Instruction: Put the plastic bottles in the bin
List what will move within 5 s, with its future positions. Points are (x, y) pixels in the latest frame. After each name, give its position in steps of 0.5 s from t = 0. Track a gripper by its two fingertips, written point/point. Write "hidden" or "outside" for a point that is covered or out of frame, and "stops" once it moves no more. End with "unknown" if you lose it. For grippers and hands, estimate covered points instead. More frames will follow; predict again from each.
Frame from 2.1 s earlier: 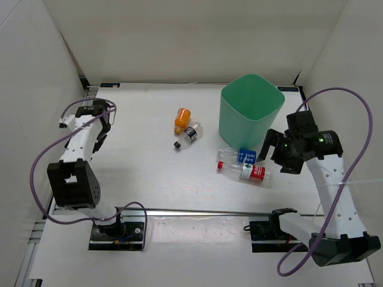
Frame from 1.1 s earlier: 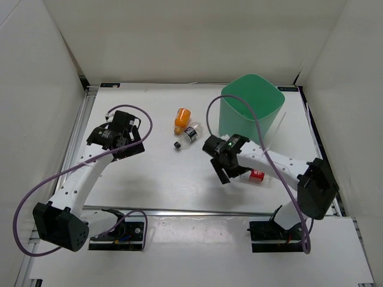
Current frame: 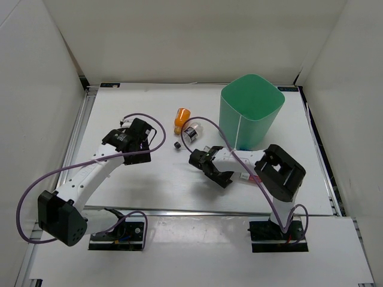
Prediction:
clear bottle with red label: (247, 172) (247, 172) (245, 180) (235, 182) (201, 124) (250, 71) (252, 110) hidden (258, 113) stops
robot's left gripper: (120, 163)/(142, 160) (120, 166)/(142, 163) (122, 166)/(144, 164) (121, 166)/(144, 164) (121, 166)/(143, 163) (122, 166)/(144, 163) (122, 166)/(144, 163) (122, 167)/(144, 164) (120, 170)/(142, 168) (112, 169)/(134, 164) (96, 169)/(118, 158)
robot's right gripper: (231, 180)/(242, 163) (232, 179)/(243, 163) (235, 187)/(244, 172) (228, 191)/(235, 181) (186, 109)/(200, 102) (244, 53)/(260, 49) (241, 74)/(264, 70) (200, 120)/(218, 102) (204, 167)/(211, 147) (220, 175)/(227, 156) (228, 168)/(237, 151)

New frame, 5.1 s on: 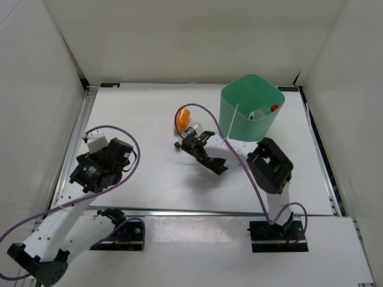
clear bottle with blue label: (241, 157) (241, 157) (241, 158) (241, 159) (242, 165) (246, 177) (244, 182) (210, 153) (232, 86) (242, 91) (244, 110)
robot's left gripper: (96, 168)/(118, 157) (99, 166)/(121, 156) (99, 166)/(122, 156) (100, 166)/(123, 157) (101, 166)/(123, 157) (101, 166)/(123, 157) (101, 166)/(123, 157) (100, 167)/(122, 157) (100, 167)/(123, 158) (102, 166)/(124, 158) (113, 162)/(135, 158)
robot's right gripper: (228, 167)/(237, 150) (224, 168)/(235, 152) (223, 164)/(235, 149) (223, 161)/(234, 147) (228, 170)/(239, 155) (229, 178)/(240, 164) (228, 180)/(237, 169) (191, 145)/(202, 136) (197, 73)/(214, 63) (243, 55)/(263, 50) (234, 78)/(259, 76)

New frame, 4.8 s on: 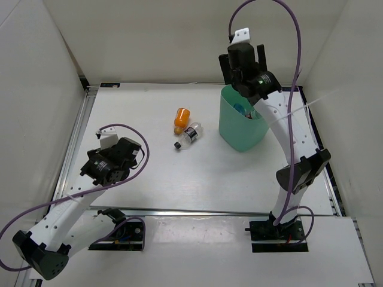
clear bottle with black label: (189, 135) (189, 135) (189, 135) (189, 135) (189, 135) (190, 136) (191, 137) (189, 139) (190, 83) (211, 56) (233, 65)
robot's left gripper: (103, 166)/(125, 158) (129, 145)/(151, 143) (177, 126)/(196, 130) (181, 128)/(198, 134) (182, 123)/(199, 128) (189, 127)/(205, 132) (190, 135)/(202, 138) (189, 136)/(199, 138) (189, 76)/(202, 77) (204, 47)/(216, 44) (231, 65)/(240, 60)
robot's right gripper: (235, 72)/(259, 67) (242, 85)/(269, 87) (251, 88)/(278, 91) (256, 99)/(282, 101) (257, 106)/(283, 107) (256, 109)/(281, 109) (256, 113)/(281, 113) (255, 116)/(280, 116) (263, 115)/(288, 116) (273, 119)/(299, 119) (274, 118)/(300, 119)

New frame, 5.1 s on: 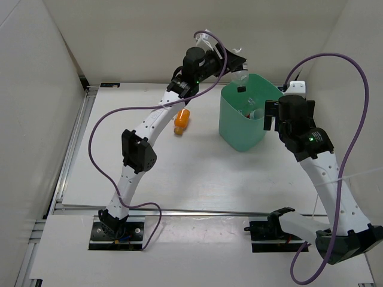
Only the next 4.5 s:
clear bottle with black label: (239, 69) (253, 113) (253, 114) (253, 114) (253, 114) (253, 114) (253, 114) (253, 114) (252, 114) (248, 113)
orange bottle: (182, 120) (182, 120) (182, 120) (182, 120) (182, 120) (182, 111) (193, 65) (238, 58) (250, 111) hidden
robot's left gripper: (237, 64)/(244, 60) (236, 79)/(249, 75) (157, 63)/(175, 58) (162, 109)/(179, 111) (173, 115)/(189, 117) (178, 121)/(188, 121) (186, 57)/(196, 53) (239, 53)/(245, 48) (242, 84)/(251, 78) (218, 76)/(232, 76)
robot's right gripper: (273, 118)/(300, 119) (271, 118)/(298, 120) (272, 118)/(298, 120) (270, 122)/(296, 123) (270, 123)/(296, 123) (268, 123)/(293, 123) (266, 125)/(292, 126) (278, 128)/(304, 133) (279, 130)/(304, 135) (267, 129)/(292, 135)

